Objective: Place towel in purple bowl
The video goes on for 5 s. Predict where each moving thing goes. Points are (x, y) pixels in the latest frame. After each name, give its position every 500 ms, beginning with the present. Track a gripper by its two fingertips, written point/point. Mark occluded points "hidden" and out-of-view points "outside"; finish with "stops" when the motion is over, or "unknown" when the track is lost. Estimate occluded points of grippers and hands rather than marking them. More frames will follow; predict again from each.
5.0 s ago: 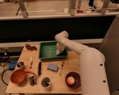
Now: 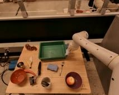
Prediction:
light blue towel: (68, 52) (69, 52) (71, 52) (72, 52) (74, 52) (76, 52) (77, 52) (79, 53) (80, 53) stops
robot's right gripper: (70, 52)/(68, 51) (71, 52)/(70, 51) (74, 53)/(72, 51) (77, 53)/(75, 52) (80, 53)/(78, 52) (81, 53)/(80, 52) (83, 53)/(81, 51) stops

